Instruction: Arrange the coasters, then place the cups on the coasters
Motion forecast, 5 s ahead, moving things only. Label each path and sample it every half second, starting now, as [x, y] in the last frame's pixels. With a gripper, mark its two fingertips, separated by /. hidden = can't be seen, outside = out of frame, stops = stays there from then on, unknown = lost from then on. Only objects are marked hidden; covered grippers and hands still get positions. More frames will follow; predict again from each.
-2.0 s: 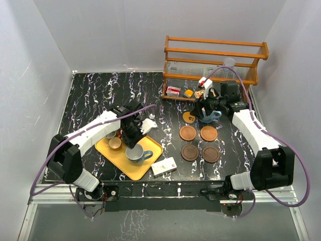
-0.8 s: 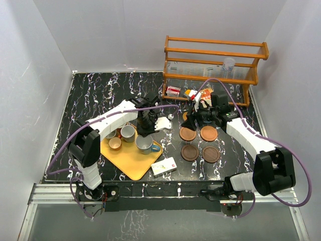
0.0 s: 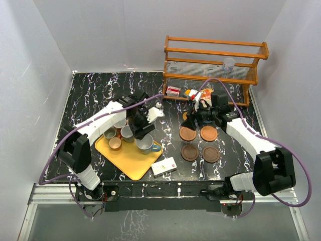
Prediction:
dark blue mug: [146, 145] [145, 146] [148, 136] [158, 120] [166, 106] [172, 105] [173, 105] [175, 105] [179, 106] [184, 109] [188, 108]
robot's left gripper: [139, 130]/[142, 138] [141, 137]/[141, 137] [144, 129]/[144, 129] [155, 111]/[155, 111] [160, 98]/[160, 98] [166, 99]/[166, 99] [168, 99]/[168, 99] [170, 100]/[170, 100] [174, 97]/[175, 98] [170, 100]/[173, 102] [160, 95]/[166, 99]
robot's right gripper: [181, 124]/[185, 116] [181, 124]/[184, 117] [179, 125]/[183, 117] [180, 125]/[184, 117] [178, 109]/[183, 105] [176, 101]/[181, 99] [178, 100]/[181, 99] [179, 100]/[181, 100] [184, 101]/[185, 101] [190, 103]/[190, 103] [194, 103]/[195, 103]

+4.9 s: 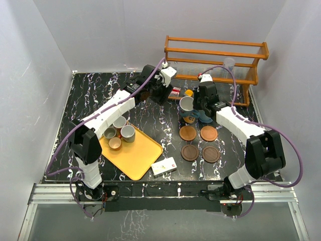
robot's left gripper: [160, 95]/[166, 99] [160, 94]/[166, 99] [160, 95]/[166, 100] [160, 95]/[166, 100] [160, 96]/[166, 101] [160, 96]/[166, 101] [160, 96]/[166, 101] [158, 96]/[164, 101] [132, 104]/[138, 108] [115, 112]/[122, 116] [112, 118]/[117, 119]
robot's right gripper: [194, 103]/[195, 103] [196, 105]/[196, 105] [197, 106]/[197, 106] [197, 106]/[197, 106] [197, 107]/[197, 107] [196, 107]/[197, 107] [195, 105]/[198, 105] [193, 100]/[197, 100] [190, 96]/[198, 94] [188, 107]/[195, 102] [190, 108]/[196, 102]

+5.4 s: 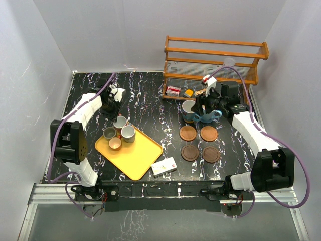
salmon pink mug: [120, 125] [126, 120] [137, 113] [147, 116] [160, 127] [170, 129] [184, 124] [202, 126] [207, 129] stops
robot's left gripper: [116, 121]/[116, 121] [115, 112]/[115, 112] [125, 100]/[125, 100] [151, 113]/[151, 113] [165, 123]/[165, 123] [165, 123]/[165, 123] [166, 116]/[165, 121] [162, 104]/[164, 118] [160, 101]/[164, 116] stops
robot's right gripper: [191, 108]/[198, 103] [193, 108]/[200, 103] [192, 109]/[199, 103] [187, 118]/[191, 110] [174, 130]/[174, 120] [171, 128]/[171, 126] [178, 126]/[178, 125] [211, 125]/[212, 124] [213, 130]/[213, 129] stops

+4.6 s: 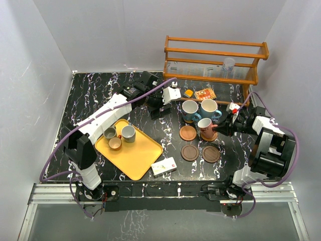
salmon pink mug: [207, 128] [206, 129] [206, 128] [193, 128] [191, 127] [191, 127] [191, 127] [191, 127] [191, 128] [190, 130] [189, 132]
robot's left gripper: [160, 101]/[164, 116] [160, 101]/[163, 116] [160, 101]/[163, 116] [159, 103]/[163, 117] [166, 116]/[172, 127] [180, 127]/[187, 132] [185, 132]/[187, 133] [188, 132]/[188, 132] [185, 133]/[186, 134] [185, 124]/[185, 124] [189, 133]/[189, 133]
robot's right gripper: [213, 127]/[213, 127] [213, 128]/[213, 127] [213, 130]/[214, 128] [214, 132]/[215, 130] [215, 128]/[216, 125] [216, 130]/[218, 127] [216, 131]/[218, 128] [216, 133]/[217, 131] [216, 133]/[217, 131] [221, 120]/[224, 119] [224, 118]/[227, 117]

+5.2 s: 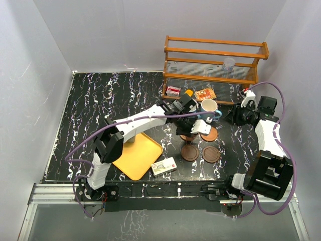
salmon pink mug: [189, 134] [200, 131] [207, 131] [209, 133] [210, 132] [210, 130] stops
robot's left gripper: [191, 135]/[190, 136] [199, 130]/[199, 130] [205, 132]/[204, 132] [206, 135]/[206, 135] [209, 131]/[207, 134] [212, 126]/[208, 131] [210, 125]/[205, 131] [210, 123]/[205, 130] [211, 121]/[205, 130] [211, 117]/[204, 129] [199, 114]/[193, 127]
robot's right gripper: [224, 119]/[227, 118] [225, 119]/[229, 119] [226, 119]/[229, 119] [226, 119]/[229, 119] [226, 119]/[229, 119] [225, 123]/[229, 123] [223, 130]/[227, 130] [222, 132]/[226, 131] [221, 133]/[224, 132] [219, 132]/[222, 129] [217, 133]/[220, 130]

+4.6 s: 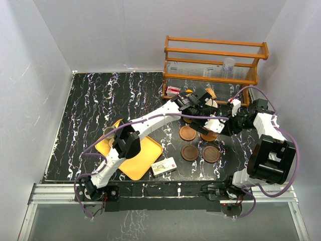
small grey mug: hidden [128, 134] [128, 134] [128, 134] [128, 134] [129, 135] [142, 134] [162, 125] [181, 127] [185, 129] [187, 129]
robot's left gripper: [211, 117]/[204, 129] [198, 114]/[192, 127] [169, 100]/[169, 115] [124, 104]/[133, 115] [120, 123]/[127, 127] [123, 131]/[125, 132] [136, 125]/[136, 125] [165, 116]/[165, 116] [185, 120]/[185, 120] [190, 125]/[189, 125] [190, 124]/[190, 125]
robot's right gripper: [219, 132]/[222, 129] [217, 133]/[220, 130] [219, 131]/[223, 128] [219, 112]/[226, 109] [217, 112]/[224, 109] stops

